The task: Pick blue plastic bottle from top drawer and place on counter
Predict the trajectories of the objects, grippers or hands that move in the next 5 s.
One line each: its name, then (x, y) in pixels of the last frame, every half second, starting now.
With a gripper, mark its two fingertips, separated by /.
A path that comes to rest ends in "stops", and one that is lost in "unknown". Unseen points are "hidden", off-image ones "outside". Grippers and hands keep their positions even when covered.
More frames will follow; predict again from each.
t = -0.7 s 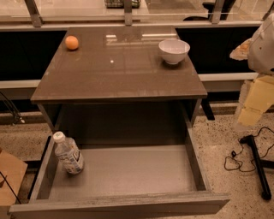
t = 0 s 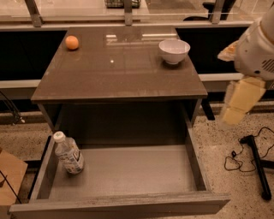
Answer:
clear plastic bottle with blue label: (69, 154) (69, 154) (69, 154) (69, 154) (69, 154) (69, 154) (69, 154) (69, 154) (66, 156) (67, 154) (79, 142)
robot gripper with yellow fingers: (225, 127)/(218, 57) (179, 127)/(173, 63) (142, 136)/(135, 75) (117, 148)/(110, 88) (108, 155)/(103, 97) (99, 162)/(94, 108) (87, 168)/(85, 117) (74, 175)/(74, 126) (59, 175)/(62, 136) (54, 167)/(59, 138) (65, 154)/(70, 126)

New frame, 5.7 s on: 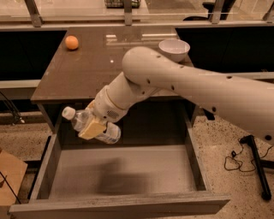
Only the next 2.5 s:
clear plastic bottle with blue label: (94, 127) (106, 92) (109, 65) (110, 53) (114, 63) (117, 71)
robot gripper with yellow fingers: (81, 136)/(86, 110) (96, 105)/(98, 83) (102, 80)/(103, 60) (105, 68)/(105, 50) (109, 77)/(109, 60) (111, 84)/(112, 67)

